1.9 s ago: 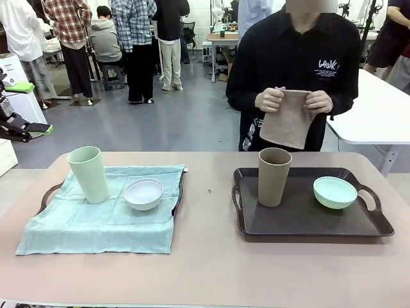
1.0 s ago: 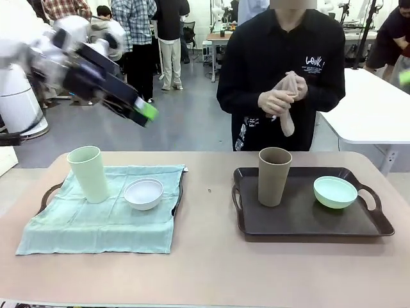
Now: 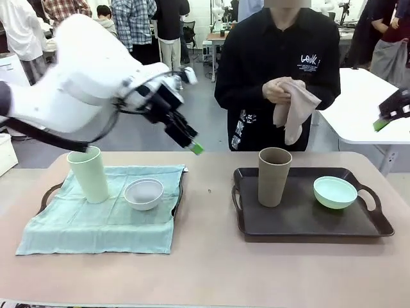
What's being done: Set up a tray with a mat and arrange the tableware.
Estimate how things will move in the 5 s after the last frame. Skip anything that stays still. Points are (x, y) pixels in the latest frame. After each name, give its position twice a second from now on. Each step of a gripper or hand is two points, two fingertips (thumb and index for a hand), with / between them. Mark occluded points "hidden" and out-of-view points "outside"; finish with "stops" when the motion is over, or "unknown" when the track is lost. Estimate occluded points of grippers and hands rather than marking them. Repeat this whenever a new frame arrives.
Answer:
mint green bowl: (335, 193) (335, 193) (335, 193) (335, 193) (335, 193) (335, 193) (335, 193) (333, 193) (330, 193) (326, 193) (323, 191)
beige cloth mat: (294, 109) (286, 113) (281, 112) (277, 110) (275, 106) (276, 102) (277, 97) (279, 97) (280, 101) (284, 104) (291, 103)
hand on the left: (290, 80)/(290, 90) (278, 87)/(279, 93) (269, 80)/(270, 85) (261, 63)/(261, 69) (258, 48)/(257, 55) (270, 42)/(268, 50) (281, 36)/(280, 44) (289, 40)/(287, 47) (293, 49)/(291, 56) (296, 60)/(294, 66) (288, 73)/(291, 78)
hand on the right: (297, 81)/(293, 86) (303, 84)/(301, 88) (311, 90)/(308, 95) (320, 100)/(316, 105) (324, 106)/(321, 113) (311, 100)/(311, 112) (298, 93)/(302, 111) (294, 85)/(296, 102) (296, 75)/(294, 87) (300, 65)/(294, 73) (310, 59)/(305, 64)
robot's left gripper: (197, 151)/(192, 137) (228, 164)/(227, 147) (228, 173)/(229, 156) (235, 178)/(237, 161) (242, 183)/(244, 166) (259, 184)/(260, 167) (265, 187)/(266, 169) (268, 187)/(269, 169) (269, 186)/(271, 170) (272, 184)/(273, 168) (274, 179)/(274, 176)
robot's right gripper: outside/(379, 129) (383, 156)/(349, 151) (383, 165)/(349, 160) (379, 168)/(346, 163) (378, 173)/(346, 169) (378, 182)/(347, 181) (376, 190)/(346, 191) (364, 191)/(336, 191) (343, 194)/(336, 194) (342, 195)/(335, 195) (339, 193)/(337, 193)

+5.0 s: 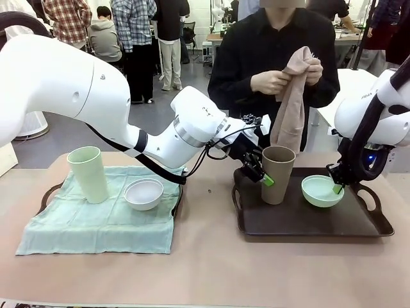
tall brown cup: (277, 175) (274, 173) (286, 141) (291, 133) (295, 126) (300, 118) stops
mint green bowl: (323, 191) (324, 180) (343, 142) (348, 140) (353, 138) (358, 136) stops
beige cloth mat: (291, 103) (287, 105) (284, 101) (293, 123) (301, 145) (310, 166) (312, 190) (314, 213) (314, 217) (312, 212) (312, 212)
hand on the left: (288, 73)/(291, 78) (282, 73)/(283, 79) (261, 69)/(265, 78) (255, 101)/(258, 110) (249, 133)/(251, 142) (243, 165)/(243, 174) (238, 170)/(235, 181) (233, 175)/(227, 188) (236, 165)/(232, 173) (229, 151)/(226, 160) (262, 124)/(263, 130)
hand on the right: (310, 59)/(305, 64) (304, 65)/(300, 70) (306, 70)/(300, 78) (333, 98)/(330, 107) (361, 126)/(359, 137) (388, 155)/(388, 167) (375, 165)/(382, 177) (361, 176)/(375, 187) (346, 166)/(355, 169) (338, 155)/(343, 159) (307, 122)/(306, 129)
robot's left gripper: (274, 179)/(274, 176) (267, 181)/(269, 166) (280, 149)/(283, 131) (288, 130)/(291, 109) stops
robot's right gripper: (339, 193)/(337, 193) (340, 180)/(338, 180) (362, 143)/(361, 143) (376, 140)/(374, 140) stops

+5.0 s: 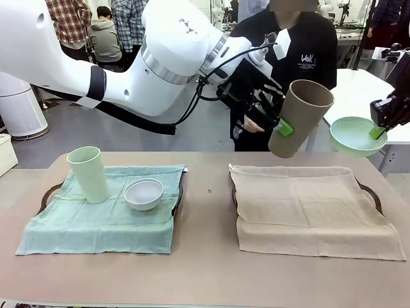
tall brown cup: (300, 118) (297, 127) (294, 137) (290, 150) (286, 158) (287, 159) (286, 164) (285, 170) (284, 176) stops
mint green bowl: (358, 137) (354, 147) (350, 158) (345, 169) (337, 177) (334, 181) (332, 184) (331, 187) (329, 190) stops
hand on the right: (307, 122)/(306, 129) (305, 121)/(303, 128) (302, 121)/(300, 128) (297, 121)/(296, 127) (293, 122)/(291, 126) (291, 121)/(288, 125) stops
robot's left gripper: (290, 132)/(292, 111) (288, 136)/(290, 115) (289, 149)/(289, 127) (281, 165)/(281, 145) (282, 170)/(278, 152) (282, 172)/(277, 156) (283, 172)/(277, 156) (281, 182)/(275, 169) (283, 185)/(276, 170) (278, 186)/(271, 171) (259, 193)/(253, 175)
robot's right gripper: (376, 138)/(375, 138) (377, 143)/(375, 143) (365, 161)/(364, 161) (360, 169)/(358, 169) (351, 176)/(350, 177) (347, 181)/(345, 181) (346, 182)/(345, 182) (340, 187)/(339, 187) (351, 183)/(336, 186) (356, 184)/(340, 187) (363, 180)/(341, 183)

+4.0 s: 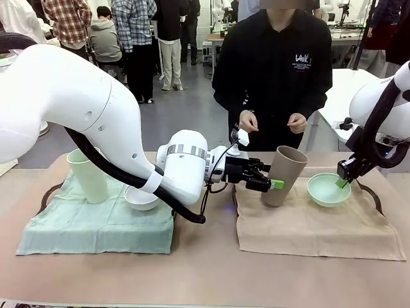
hand on the left: (257, 125)/(258, 130) (257, 125)/(258, 130) (256, 125)/(258, 130) (256, 125)/(258, 130) (256, 124)/(257, 129) (255, 124)/(257, 129) (255, 124)/(257, 129) (255, 124)/(257, 130) (254, 125)/(256, 131) (249, 126)/(250, 132) (248, 127)/(249, 132)
hand on the right: (290, 121)/(287, 125) (289, 121)/(287, 125) (289, 121)/(287, 125) (289, 121)/(287, 125) (289, 121)/(287, 125) (289, 121)/(286, 125) (289, 121)/(286, 125) (289, 121)/(288, 126) (290, 123)/(289, 127) (288, 128)/(284, 132) (287, 133)/(283, 136)
robot's left gripper: (283, 185)/(276, 170) (278, 186)/(271, 171) (259, 193)/(253, 175) (244, 191)/(239, 170) (244, 191)/(239, 170) (239, 191)/(236, 168) (244, 192)/(239, 171) (230, 173)/(222, 152) (144, 165)/(132, 140) (150, 166)/(138, 142) (131, 136)/(115, 127)
robot's right gripper: (351, 183)/(336, 186) (356, 184)/(340, 187) (363, 180)/(341, 183) (382, 169)/(358, 172) (400, 159)/(374, 164) (397, 163)/(371, 168) (397, 163)/(371, 167) outside/(389, 172) outside/(405, 171) outside/(405, 170) outside/(405, 165)

